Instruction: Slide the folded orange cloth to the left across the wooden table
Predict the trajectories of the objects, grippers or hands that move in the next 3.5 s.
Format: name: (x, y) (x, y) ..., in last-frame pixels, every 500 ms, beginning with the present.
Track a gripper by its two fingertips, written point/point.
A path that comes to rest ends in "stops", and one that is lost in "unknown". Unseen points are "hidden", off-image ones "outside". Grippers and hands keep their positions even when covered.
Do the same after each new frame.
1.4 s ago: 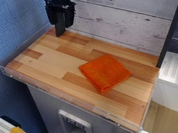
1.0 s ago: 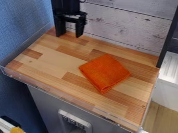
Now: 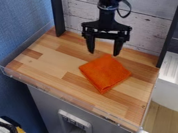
folded orange cloth: (105, 73) (105, 73) (105, 73) (105, 73) (105, 73) (102, 71) (91, 67) (85, 64)
black robot gripper: (92, 53)/(115, 56) (104, 61)/(113, 62) (106, 70)/(110, 70) (104, 74)/(109, 74) (103, 77)/(107, 77) (98, 75)/(102, 76) (87, 72)/(90, 72) (78, 63)/(83, 65)

